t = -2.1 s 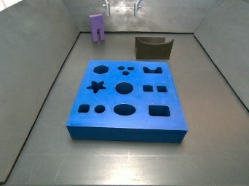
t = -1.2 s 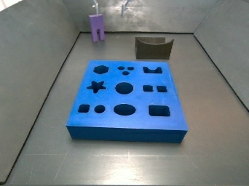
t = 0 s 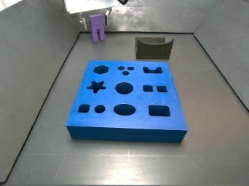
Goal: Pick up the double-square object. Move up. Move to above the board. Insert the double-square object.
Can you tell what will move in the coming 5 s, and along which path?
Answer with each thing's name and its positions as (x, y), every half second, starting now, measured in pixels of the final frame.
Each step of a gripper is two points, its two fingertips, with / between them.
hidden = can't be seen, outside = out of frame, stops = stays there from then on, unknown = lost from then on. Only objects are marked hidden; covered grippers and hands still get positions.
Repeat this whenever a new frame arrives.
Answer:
purple double-square peg: (97, 28) (97, 28) (97, 27) (97, 26) (98, 20) (98, 9) (97, 1) hidden hidden hidden hidden
gripper: (106, 26)/(88, 29) (102, 26)/(93, 28) (101, 27)/(93, 29) (102, 26)/(94, 28) (103, 19)/(94, 21) (103, 6)/(93, 8) outside outside outside outside outside

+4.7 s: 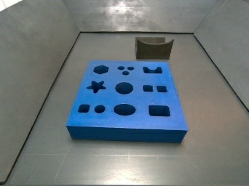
purple double-square peg: hidden hidden hidden hidden (151, 0) (158, 9) (156, 36) (156, 54) (162, 60) (161, 67) (160, 70)
gripper: outside outside outside outside outside (173, 3)/(150, 6) (167, 36)/(147, 38) (163, 60)/(145, 61) (173, 62)/(155, 63) (170, 69)/(153, 69) (168, 73)/(151, 72)

